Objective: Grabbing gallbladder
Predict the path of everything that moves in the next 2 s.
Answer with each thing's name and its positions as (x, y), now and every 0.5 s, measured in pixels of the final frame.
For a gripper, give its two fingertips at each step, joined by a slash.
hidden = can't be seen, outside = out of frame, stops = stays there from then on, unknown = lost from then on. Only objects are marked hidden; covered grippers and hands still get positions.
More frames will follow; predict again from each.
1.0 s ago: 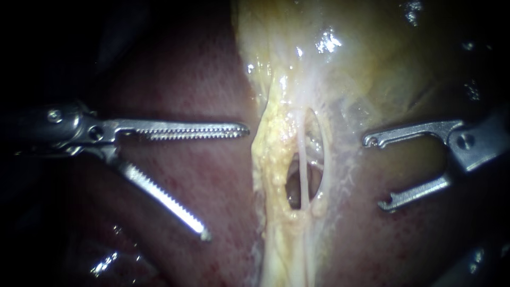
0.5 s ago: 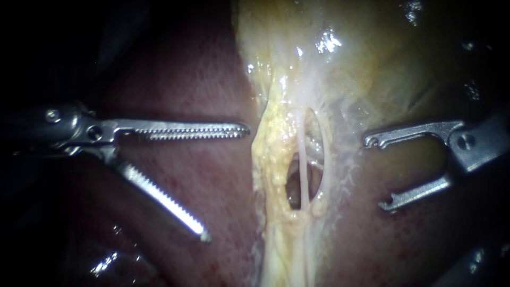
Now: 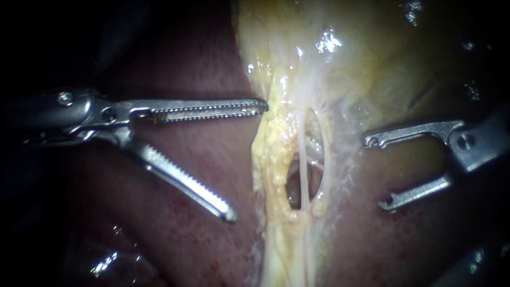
left gripper: (267, 105)/(234, 219) (269, 99)/(259, 195) (279, 118)/(279, 178) (281, 119)/(281, 142) (280, 121)/(280, 131)

